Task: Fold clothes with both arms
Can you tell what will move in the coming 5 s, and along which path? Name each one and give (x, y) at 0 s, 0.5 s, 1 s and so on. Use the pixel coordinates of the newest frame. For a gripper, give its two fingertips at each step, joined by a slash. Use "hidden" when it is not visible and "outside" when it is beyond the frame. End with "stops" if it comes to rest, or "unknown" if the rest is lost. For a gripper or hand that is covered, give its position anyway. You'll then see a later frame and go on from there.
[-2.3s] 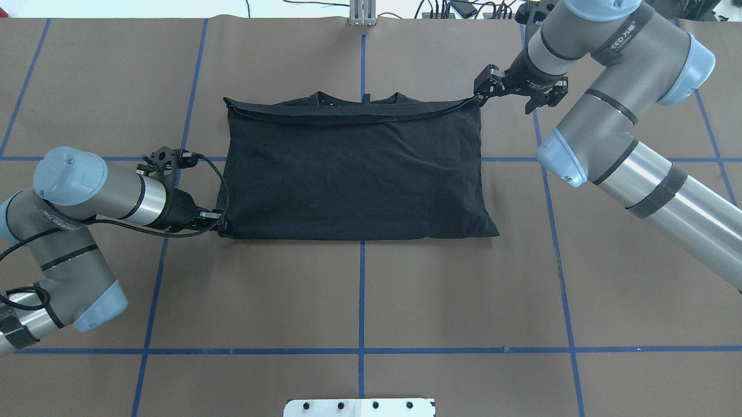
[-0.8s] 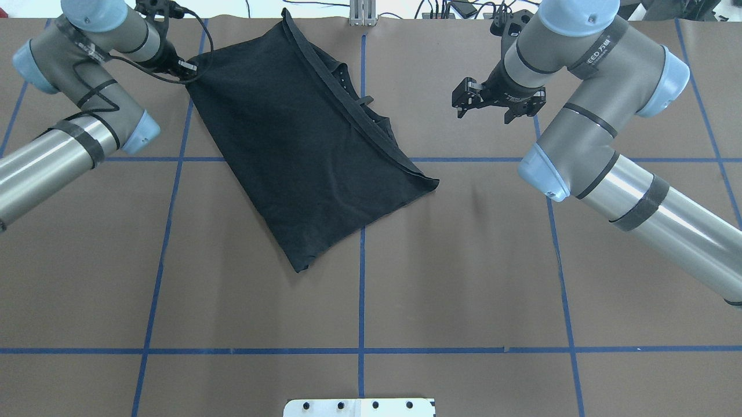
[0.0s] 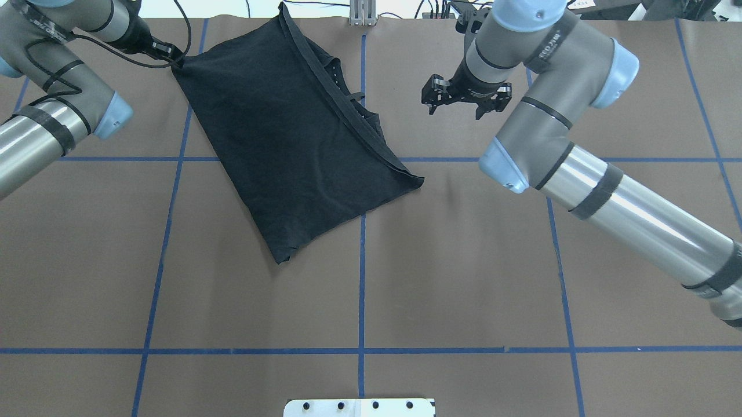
black T-shirt: (288, 132) (288, 132) (288, 132) (288, 132) (288, 132) (289, 135) (290, 140) (311, 157) (340, 181) stops
robot's left gripper: (154, 62)/(180, 71) (142, 70)/(175, 82) stops
robot's right gripper: (414, 105)/(456, 110) (359, 91)/(398, 100) (352, 108)/(384, 115) (356, 116)/(380, 121) (360, 118)/(378, 121) (369, 118)/(372, 119) (365, 123)/(366, 123) (383, 160)/(384, 161) (412, 192)/(413, 192) (417, 201)/(419, 201) (405, 191)/(430, 193)

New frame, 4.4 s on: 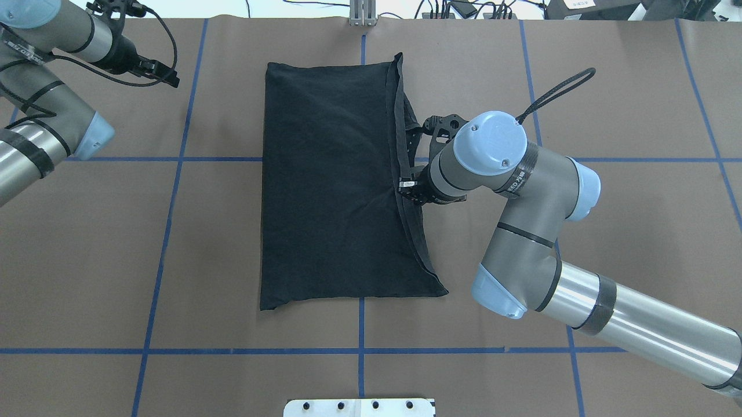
robot's right gripper: (418, 200)/(419, 200) (409, 192)/(430, 194) (381, 205)/(424, 205) (384, 222)/(426, 212) (395, 230)/(435, 215) (408, 219)/(447, 203) (443, 220)/(482, 201) (465, 225)/(506, 207) (417, 186)/(458, 170) (385, 146)/(422, 132) (395, 136)/(431, 122)

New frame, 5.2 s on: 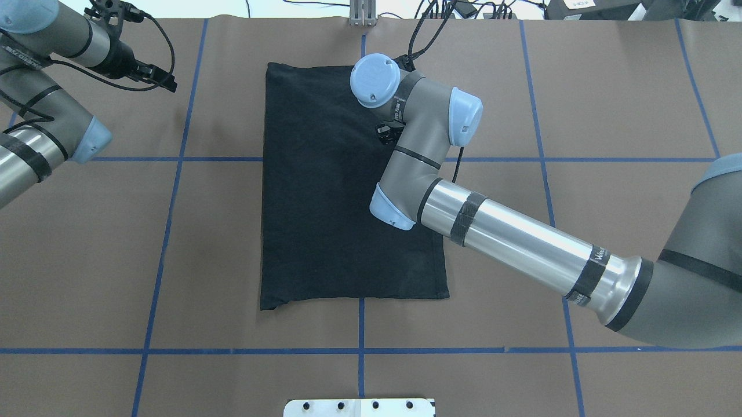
robot's left gripper: (141, 78)/(175, 89) (141, 78)/(175, 88) (144, 77)/(177, 87) (159, 84)/(194, 88) (191, 150)/(225, 149) (230, 232)/(265, 227) (248, 282)/(284, 276) (258, 292)/(286, 288) (275, 294)/(279, 293) stops
robot's right gripper: (402, 139)/(438, 124) (424, 133)/(460, 117) (462, 129)/(498, 111) (444, 123)/(484, 113) (445, 167)/(488, 165) (451, 227)/(496, 228) (464, 248)/(507, 250) (462, 249)/(505, 251) (460, 251)/(503, 252) (440, 256)/(483, 260) (406, 256)/(446, 272)

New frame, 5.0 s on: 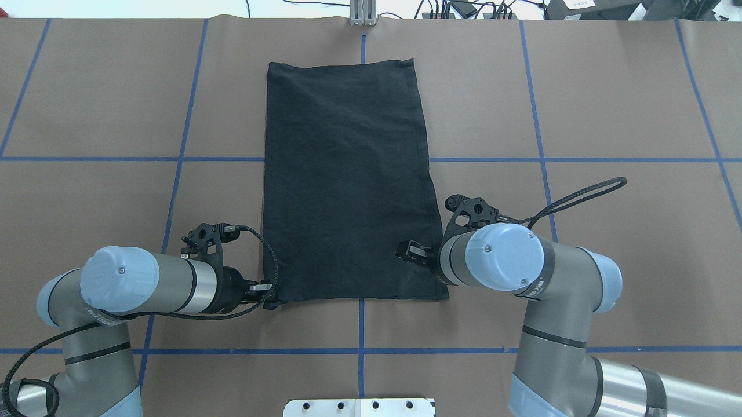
black T-shirt: (349, 183) (349, 183) (349, 183) (349, 183) (349, 183) (348, 194) (353, 231) (361, 261) (362, 246) (362, 223) (362, 214)
robot's left gripper: (275, 295)/(275, 295) (275, 295)/(276, 295) (275, 295)/(275, 295) (275, 295)/(275, 295) (275, 295)/(275, 295) (277, 301)/(278, 301) (267, 337)/(267, 336) (267, 372)/(267, 372) (281, 315)/(282, 314) (290, 236)/(291, 236) (280, 198)/(281, 198)
robot's right gripper: (408, 256)/(449, 271) (397, 260)/(432, 280) (389, 257)/(420, 276) (388, 259)/(412, 274) (398, 265)/(399, 266) (394, 268)/(396, 269) (409, 322)/(411, 323) (418, 365)/(420, 366) (407, 299)/(409, 300) (389, 223)/(391, 224) (397, 187)/(399, 188)

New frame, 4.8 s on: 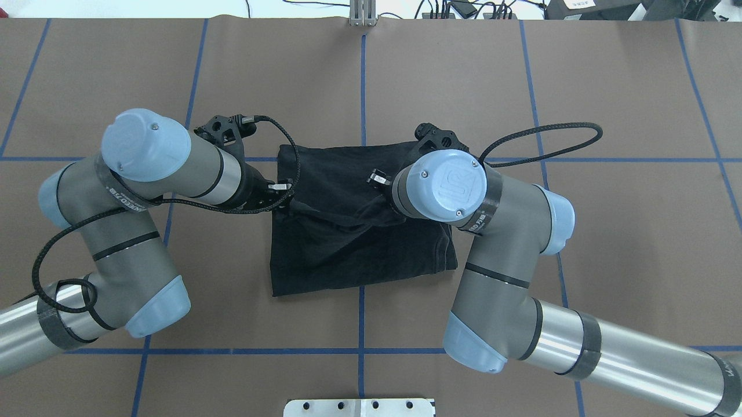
black T-shirt: (362, 215) (363, 211) (363, 206) (363, 195) (362, 191) stops
robot's left gripper: (284, 209)/(285, 209) (278, 185)/(278, 185) (283, 173)/(284, 173) (279, 163)/(280, 163) (279, 158)/(289, 156) (254, 135)/(295, 130) (241, 134)/(282, 133) (241, 134)/(282, 133) (240, 134)/(281, 133) (239, 135)/(280, 134) (222, 138)/(265, 138)
robot's right gripper: (392, 197)/(394, 198) (405, 177)/(407, 177) (401, 169)/(402, 170) (400, 156)/(401, 157) (396, 147)/(399, 148) (380, 113)/(413, 129) (352, 148)/(393, 163) (372, 169)/(382, 172) (401, 139)/(401, 139) (406, 103)/(406, 103) (407, 99)/(412, 100)

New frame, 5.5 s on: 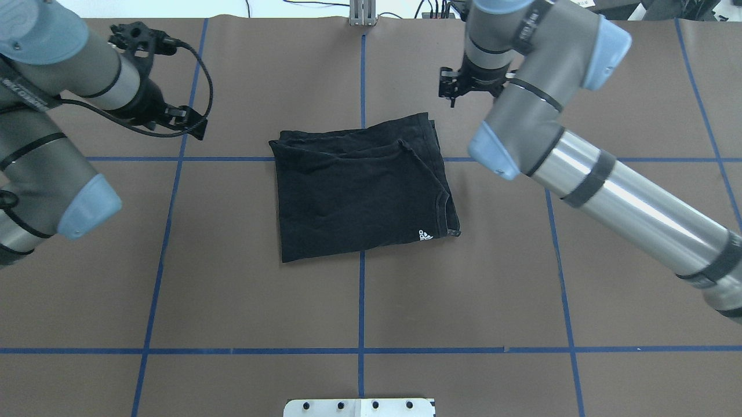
robot's left gripper: (159, 126)/(203, 135) (23, 108)/(69, 129) outside outside outside outside outside outside stops
robot's right gripper: (454, 104)/(490, 105) (572, 132)/(619, 126) (711, 157)/outside outside outside stops

